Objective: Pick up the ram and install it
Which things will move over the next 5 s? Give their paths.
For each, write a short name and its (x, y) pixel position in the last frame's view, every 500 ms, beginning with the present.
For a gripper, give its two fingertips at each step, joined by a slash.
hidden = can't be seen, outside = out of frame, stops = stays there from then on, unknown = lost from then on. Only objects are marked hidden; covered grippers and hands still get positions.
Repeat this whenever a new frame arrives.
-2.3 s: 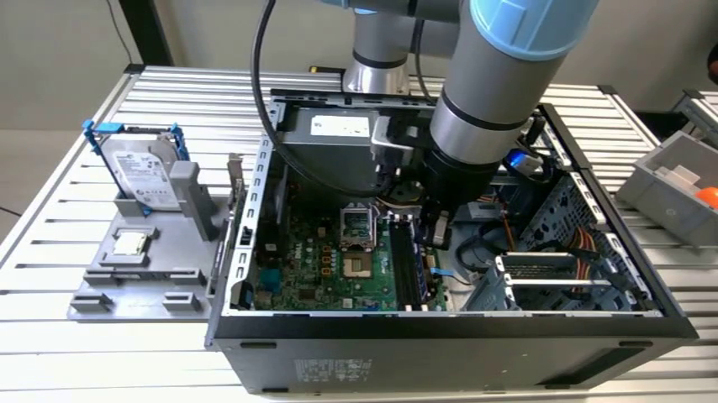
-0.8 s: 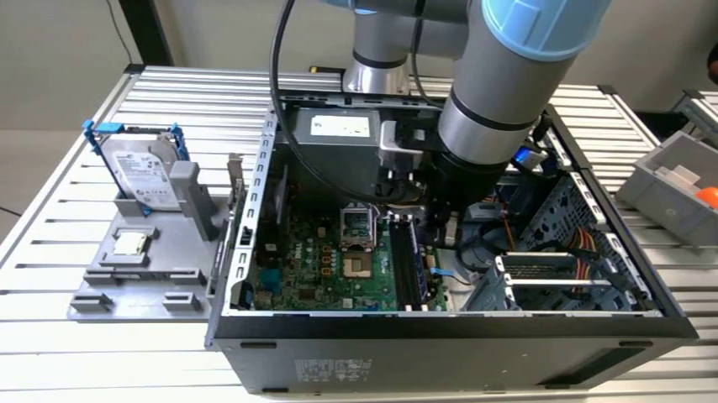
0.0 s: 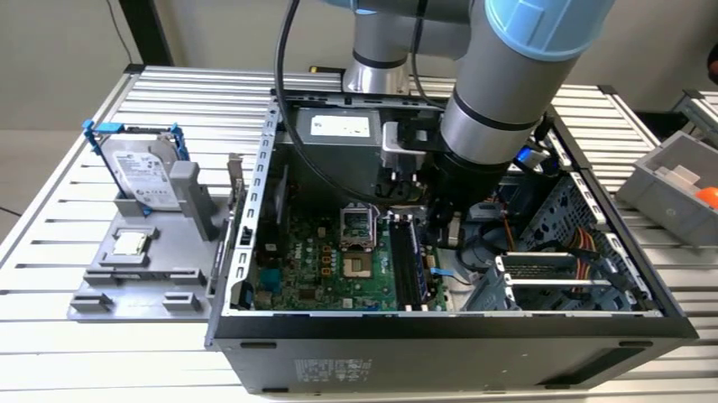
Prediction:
gripper: (428, 240)/(428, 240) (428, 241)/(428, 241) (427, 243)/(427, 243) (425, 244)/(425, 244) (424, 244)/(424, 244) (422, 245)/(422, 245) (421, 247)/(421, 247) (420, 250)/(420, 250) stops

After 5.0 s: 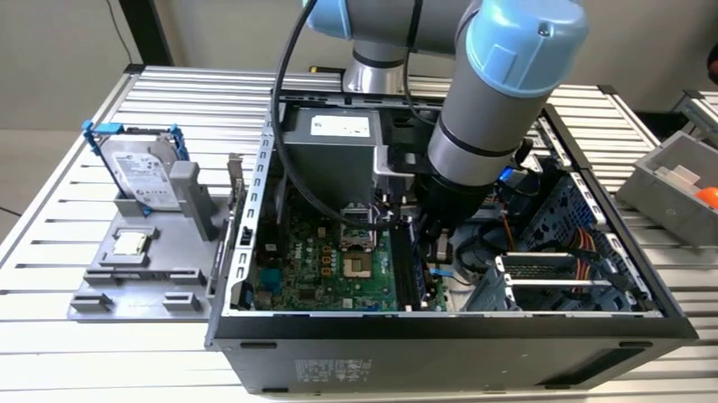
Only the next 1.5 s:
gripper: (418, 253)/(418, 253) (421, 244)/(421, 244) (424, 235)/(424, 235) (427, 227)/(427, 227)

